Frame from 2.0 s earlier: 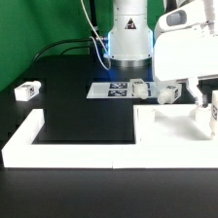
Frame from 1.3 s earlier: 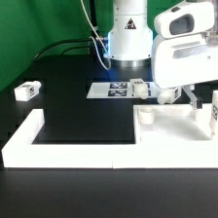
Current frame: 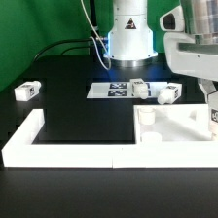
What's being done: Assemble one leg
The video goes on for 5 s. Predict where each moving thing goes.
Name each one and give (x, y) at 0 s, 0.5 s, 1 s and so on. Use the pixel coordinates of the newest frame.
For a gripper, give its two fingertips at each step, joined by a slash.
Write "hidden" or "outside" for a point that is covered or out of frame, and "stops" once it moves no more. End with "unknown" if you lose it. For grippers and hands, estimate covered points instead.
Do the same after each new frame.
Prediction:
gripper: (216, 104)/outside (215, 103)/outside (206, 103)/outside (205, 108)/outside (211, 107)/outside (215, 104)/outside (214, 104)/outside (200, 104)/outside (201, 109)/outside (215, 110)/outside (214, 108)/outside

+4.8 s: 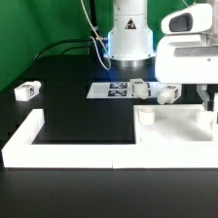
gripper: (215, 109)/outside (216, 107)/outside (212, 106)/outside (211, 106)/outside (211, 107)/outside (216, 109)/outside outside outside outside (216, 108)/outside (206, 109)/outside

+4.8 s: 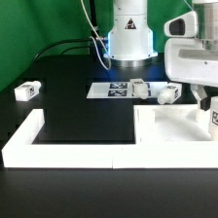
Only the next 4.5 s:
gripper: (208, 109)/outside (203, 112)/outside (206, 114)/outside (215, 112)/outside (216, 110)/outside outside outside outside outside outside

